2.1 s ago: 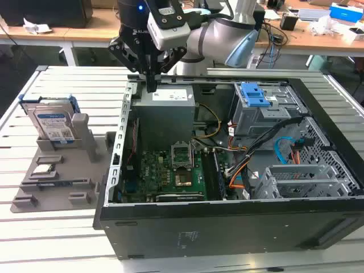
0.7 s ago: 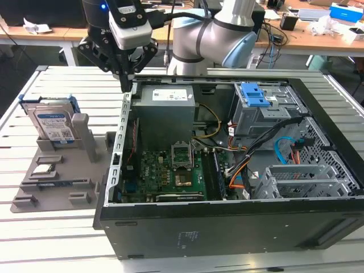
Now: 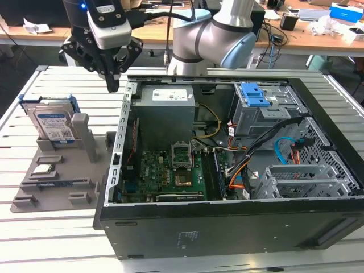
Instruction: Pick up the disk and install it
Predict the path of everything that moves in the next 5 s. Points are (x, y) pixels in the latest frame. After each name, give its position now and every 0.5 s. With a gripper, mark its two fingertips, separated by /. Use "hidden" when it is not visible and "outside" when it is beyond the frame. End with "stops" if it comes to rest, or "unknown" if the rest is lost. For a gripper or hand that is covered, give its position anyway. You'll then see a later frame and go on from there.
black robot gripper: (111, 92)/(115, 92) (104, 92)/(108, 92) (97, 92)/(102, 92) (92, 92)/(96, 92) (86, 92)/(90, 92) (78, 92)/(83, 91) (71, 92)/(75, 91) (63, 92)/(67, 91) (54, 92)/(58, 91) (45, 92)/(49, 91) (35, 92)/(40, 91)

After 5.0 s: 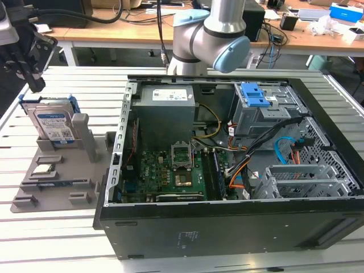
black robot gripper: (35, 92)/(40, 91) (30, 92)/(35, 91) (25, 92)/(30, 91) (20, 92)/(24, 90) (12, 92)/(17, 90) (7, 92)/(12, 90) (4, 92)/(8, 90) stops

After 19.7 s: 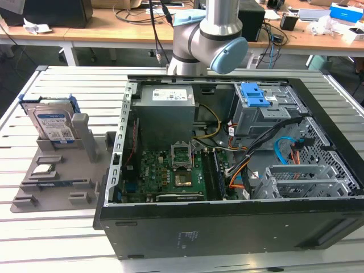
black robot gripper: outside outside outside outside outside outside outside (3, 86)/(5, 83) (6, 86)/(8, 83) (9, 87)/(11, 83) (12, 87)/(14, 84)

